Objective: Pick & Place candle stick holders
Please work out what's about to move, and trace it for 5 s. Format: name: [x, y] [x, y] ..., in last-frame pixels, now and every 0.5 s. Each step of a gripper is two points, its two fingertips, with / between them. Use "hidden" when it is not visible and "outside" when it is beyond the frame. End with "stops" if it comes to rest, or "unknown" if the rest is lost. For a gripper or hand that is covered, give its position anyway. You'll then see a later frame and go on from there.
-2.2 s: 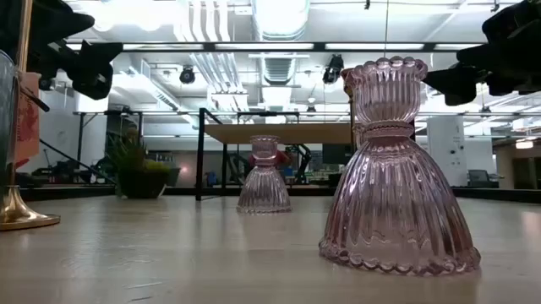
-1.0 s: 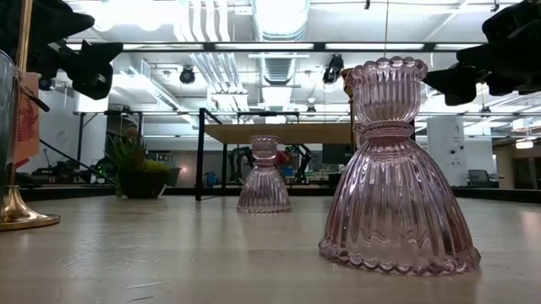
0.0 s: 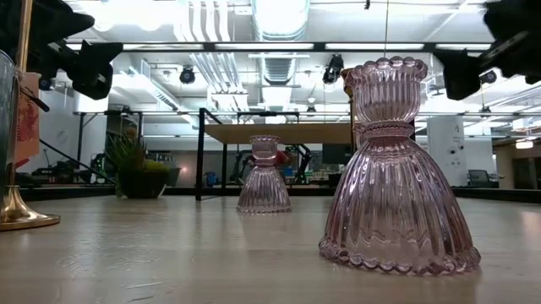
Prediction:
robot's right gripper: [492, 3]/[438, 47] outside/[467, 24] outside/[489, 33] outside/[510, 48] outside outside outside/[539, 5] outside outside outside outside

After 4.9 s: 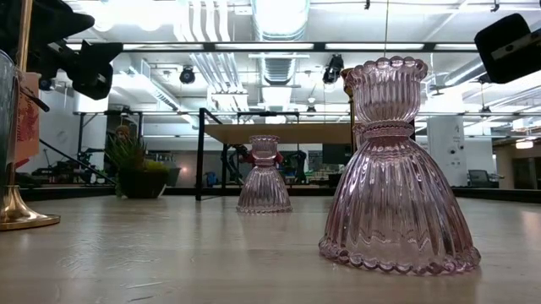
gold metal candlestick holder: hidden hidden [522, 56] [452, 29] [421, 26] [404, 31] [386, 41] [366, 65] [359, 78] [359, 83] [360, 84]
robot's right gripper: outside outside outside outside outside outside [382, 7]/[383, 7] [360, 37]/[360, 37] [350, 61]/[350, 62] [350, 70]/[350, 70] [350, 72]/[351, 72]

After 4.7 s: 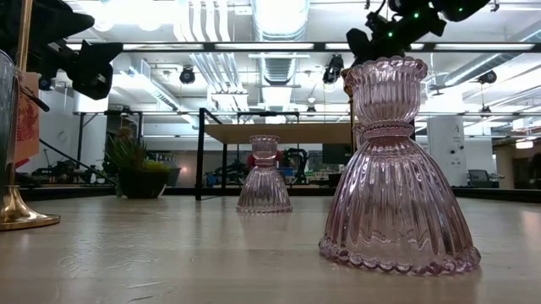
robot's right gripper: [350, 70]/[350, 71] [349, 72]/[351, 73] [349, 73]/[352, 74] [351, 77]/[358, 79] [361, 83]/[370, 85] [362, 74]/[368, 78] [372, 67]/[371, 72] [397, 52]/[388, 62] [417, 56]/[404, 68] [411, 86]/[400, 97] [389, 99]/[382, 107]

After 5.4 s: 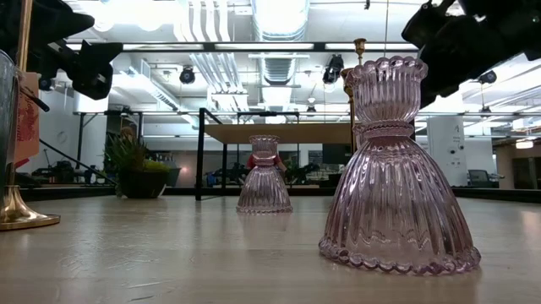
gold metal candlestick holder: [353, 141] [353, 141] [353, 141] [353, 141] [353, 139] [354, 127] [360, 99] [367, 53] [366, 33] [371, 55] [374, 71]
robot's right gripper: [379, 100]/[374, 106] [379, 102]/[375, 109] [364, 127]/[362, 131] [350, 112]/[350, 116] [339, 115]/[339, 118] [339, 104]/[339, 105] [347, 69]/[347, 70] [355, 18]/[355, 20] outside [362, 23]/[363, 24] [361, 54]/[362, 55]

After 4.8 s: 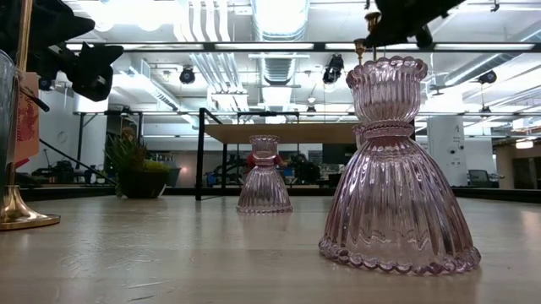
gold metal candlestick holder: [375, 67] [371, 79] [368, 83] stops
robot's right gripper: [362, 45]/[364, 46] [360, 61]/[362, 61] [355, 70]/[357, 71] [357, 75]/[358, 75] [358, 75]/[359, 75] [359, 78]/[364, 79] [360, 73]/[368, 74] [365, 72]/[373, 74] [365, 70]/[373, 73] [374, 77]/[381, 81] [380, 56]/[380, 68]

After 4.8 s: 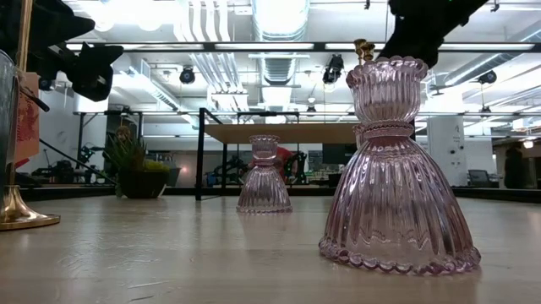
gold metal candlestick holder: [18, 110] [18, 110] [18, 110] [18, 110] [18, 110] [18, 110] [18, 110] [18, 110] [19, 110] [21, 109] [30, 103]
robot's left gripper: [121, 55]/[94, 31] [121, 55]/[94, 31] [121, 55]/[94, 31] [121, 55]/[94, 31] [133, 33]/[115, 7] [88, 13]/outside [60, 35]/outside [48, 63]/outside [55, 45]/outside [64, 36]/[21, 1] [63, 15]/[58, 11]
robot's right gripper: [374, 66]/[378, 74] [397, 18]/[387, 39] [459, 2]/[428, 34] outside/[433, 29] outside/[432, 31] [448, 32]/[422, 60] [440, 37]/[415, 64] [440, 37]/[415, 65] [431, 42]/[410, 67] [431, 43]/[410, 68] [424, 50]/[406, 73]

